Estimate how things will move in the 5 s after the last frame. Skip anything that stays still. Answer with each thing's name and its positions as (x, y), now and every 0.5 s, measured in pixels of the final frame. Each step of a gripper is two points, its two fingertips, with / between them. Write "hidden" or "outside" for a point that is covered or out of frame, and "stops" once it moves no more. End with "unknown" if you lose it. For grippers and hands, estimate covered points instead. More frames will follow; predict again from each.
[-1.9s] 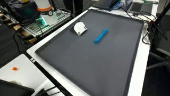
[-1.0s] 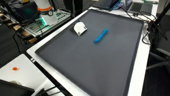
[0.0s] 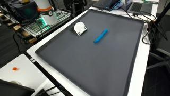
white dough scraper: (80, 28) (80, 28) (80, 28) (80, 28) (80, 28) (80, 28) (81, 28) (85, 25) (88, 21) (95, 17) (103, 14)
gripper: (73, 11)/(84, 11) (75, 17)/(85, 18) (76, 21)/(85, 23) (77, 22)/(85, 25) (78, 24)/(86, 26) (79, 25)/(85, 27) (82, 27)/(83, 27) (83, 27)/(83, 27) (87, 23)/(88, 23) (95, 16)/(95, 16) (101, 14)/(102, 14)

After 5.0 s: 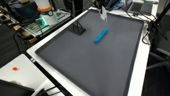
white dough scraper: (103, 14) (107, 17) (107, 19) (108, 20) (107, 21) (109, 23) (109, 24) (109, 26) (109, 27) (109, 27) (109, 28)
gripper: (101, 14)/(102, 14) (104, 17)/(105, 17) (105, 19)/(105, 19) (105, 20)/(105, 20) (105, 21)/(105, 21) (106, 23)/(106, 23) (106, 24)/(107, 24) (107, 26)/(107, 26) (107, 27)/(107, 26) (107, 28)/(107, 27) (106, 28)/(106, 28)

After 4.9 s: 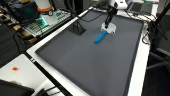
white dough scraper: (109, 28) (108, 28) (107, 28) (105, 27) (103, 26) (104, 23) (104, 22) (105, 24) (105, 27) (105, 29) (105, 30)
gripper: (106, 28)/(106, 28) (106, 28)/(106, 28) (104, 28)/(104, 28) (103, 27)/(103, 27) (101, 25)/(101, 25) (101, 22)/(102, 22) (101, 22)/(102, 22) (102, 24)/(102, 24) (103, 27)/(103, 27) (103, 29)/(103, 29) (103, 30)/(103, 30)

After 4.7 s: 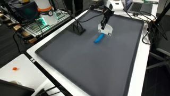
white dough scraper: (105, 30) (105, 30) (105, 31) (104, 31) (101, 30) (98, 28) (97, 27) (98, 25) (99, 27) (100, 29) (100, 31)
gripper: (103, 29)/(103, 29) (102, 30)/(103, 30) (102, 31)/(102, 31) (101, 30)/(102, 30) (99, 29)/(99, 29) (96, 28)/(96, 27) (95, 26)/(95, 26) (96, 24)/(96, 24) (97, 26)/(97, 26) (98, 29)/(98, 29) (98, 31)/(98, 30)

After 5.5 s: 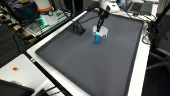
white dough scraper: (100, 32) (100, 32) (100, 32) (98, 32) (96, 31) (94, 29) (95, 28) (97, 29) (99, 30) (100, 33) (100, 35)
gripper: (98, 32)/(98, 31) (98, 32)/(98, 32) (97, 32)/(97, 32) (95, 31)/(96, 31) (93, 30)/(93, 30) (92, 29)/(92, 29) (93, 27)/(93, 27) (94, 29)/(94, 28) (96, 31)/(97, 31) (98, 34)/(98, 33) (98, 35)/(98, 35)

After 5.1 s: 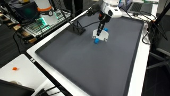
white dough scraper: (101, 35) (99, 35) (97, 35) (95, 34) (93, 28) (91, 23) (90, 17) (85, 18) (83, 22) (82, 24) (82, 25)
gripper: (98, 35)/(98, 35) (97, 36)/(97, 35) (94, 35)/(95, 35) (92, 34)/(92, 34) (93, 28)/(93, 27) (92, 20)/(92, 20) (88, 16)/(89, 16) (85, 17)/(86, 17) (84, 21)/(84, 21) (83, 22)/(84, 22) (83, 24)/(83, 24)

